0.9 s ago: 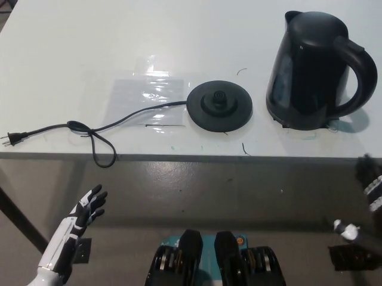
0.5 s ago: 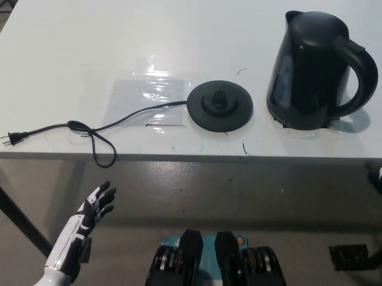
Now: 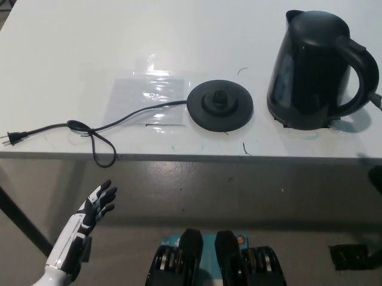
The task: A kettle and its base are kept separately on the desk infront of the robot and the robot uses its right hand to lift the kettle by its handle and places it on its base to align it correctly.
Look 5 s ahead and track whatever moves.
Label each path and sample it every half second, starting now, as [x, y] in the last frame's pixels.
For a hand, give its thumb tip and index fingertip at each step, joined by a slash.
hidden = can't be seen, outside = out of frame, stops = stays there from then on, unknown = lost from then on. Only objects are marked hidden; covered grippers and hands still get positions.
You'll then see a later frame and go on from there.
black electric kettle: [315, 71] [315, 71] [315, 71] [318, 70] [330, 79] [335, 79] [316, 49] [289, 35] [249, 29] [231, 40] [222, 52]
left robot hand: [88, 200]/[110, 181] [89, 196]/[111, 178] [89, 194]/[110, 177] [90, 192]/[111, 175] [91, 191]/[113, 173] stops
right robot hand: [367, 94]/[381, 48] [343, 83]/[381, 28] [332, 90]/[373, 42] [350, 74]/[365, 49] [376, 64]/[381, 41] [381, 61]/[381, 39] [367, 31]/[375, 7] [337, 15]/[346, 0] [293, 3]/[302, 0] [272, 11]/[281, 0] [259, 22]/[267, 0]

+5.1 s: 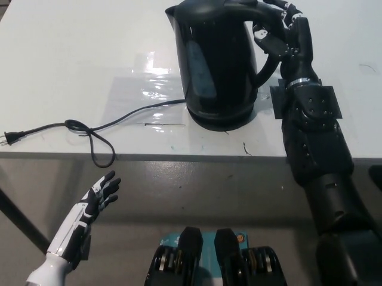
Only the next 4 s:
black electric kettle: [221, 54] [217, 54] [223, 59] [228, 66] [228, 68] [227, 68] [228, 68] [228, 68] [219, 70]
right robot hand: [256, 24]/[264, 1] [252, 23]/[259, 0] [259, 32]/[265, 10] [267, 45]/[278, 22] [266, 48]/[292, 15] [265, 42]/[293, 3] [288, 24]/[321, 0] [337, 56]/[381, 0] [337, 194]/[381, 128]

